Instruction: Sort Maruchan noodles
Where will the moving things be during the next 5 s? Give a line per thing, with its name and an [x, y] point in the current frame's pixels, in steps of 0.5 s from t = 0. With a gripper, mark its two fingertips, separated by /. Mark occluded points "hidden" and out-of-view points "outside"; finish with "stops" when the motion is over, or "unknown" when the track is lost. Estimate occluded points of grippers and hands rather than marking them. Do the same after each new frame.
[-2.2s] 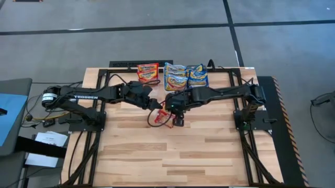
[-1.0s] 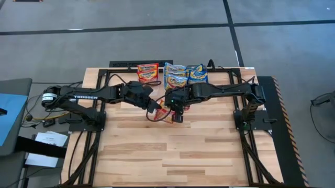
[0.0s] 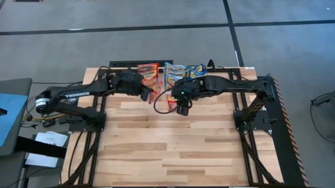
red Maruchan noodle packet: [155, 92] [149, 79] [148, 77] [150, 80] [152, 82] [151, 84] stops
robot's left gripper: [154, 91]/[154, 91] [143, 72]/[143, 72] [143, 74]/[143, 74] [148, 76]/[148, 76] [148, 80]/[149, 80] [142, 80]/[144, 80] [145, 75]/[147, 76] [139, 68]/[140, 69] [130, 70]/[132, 72] stops
robot's right gripper: [175, 102]/[176, 96] [175, 97]/[176, 91] [175, 90]/[177, 84] [174, 89]/[177, 84] [175, 89]/[177, 84] [174, 89]/[177, 84] [174, 90]/[177, 85] [179, 97]/[181, 92] [179, 108]/[182, 103] [175, 110]/[179, 106] [178, 112]/[181, 107]

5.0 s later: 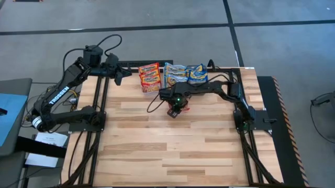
red Maruchan noodle packet: [178, 103] [178, 103] [179, 103] [180, 103] [169, 94] [158, 86] [151, 80] [150, 79] [149, 80] [150, 83] [149, 83]
robot's right gripper: [178, 112]/[181, 107] [176, 109]/[180, 105] [176, 109]/[180, 105] [178, 108]/[178, 108] [175, 109]/[175, 108] [160, 98]/[160, 98] [156, 77]/[156, 77] [155, 72]/[155, 72] [154, 81]/[154, 81] [151, 83]/[152, 82] [148, 84]/[151, 81]

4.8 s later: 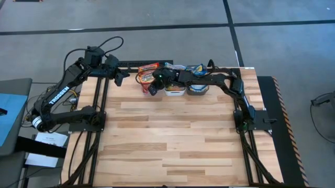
robot's left gripper: [127, 72]/[129, 74] [127, 72]/[129, 74] [130, 73]/[132, 74] [141, 75]/[142, 76] [151, 85]/[152, 87] [152, 88]/[153, 90] [152, 91]/[153, 93] [149, 79]/[151, 81] [147, 83]/[150, 85] [149, 84]/[151, 87] [144, 92]/[145, 95]
robot's right gripper: [150, 85]/[153, 83] [143, 82]/[145, 78] [152, 82]/[154, 78] [164, 62]/[167, 58] [168, 59]/[171, 55] [169, 61]/[172, 58] [169, 62]/[172, 58] [169, 63]/[172, 59] [168, 64]/[172, 60] [171, 65]/[174, 61] [182, 70]/[184, 66]

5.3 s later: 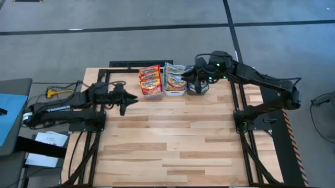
robot's left gripper: [138, 96]/[139, 100] [134, 104]/[134, 107] stops
robot's right gripper: [180, 78]/[181, 74] [189, 76]/[190, 73] [196, 90]/[195, 86] [201, 99]/[201, 95] [205, 98]/[205, 95] [206, 101]/[207, 98] [206, 104]/[206, 101] stops

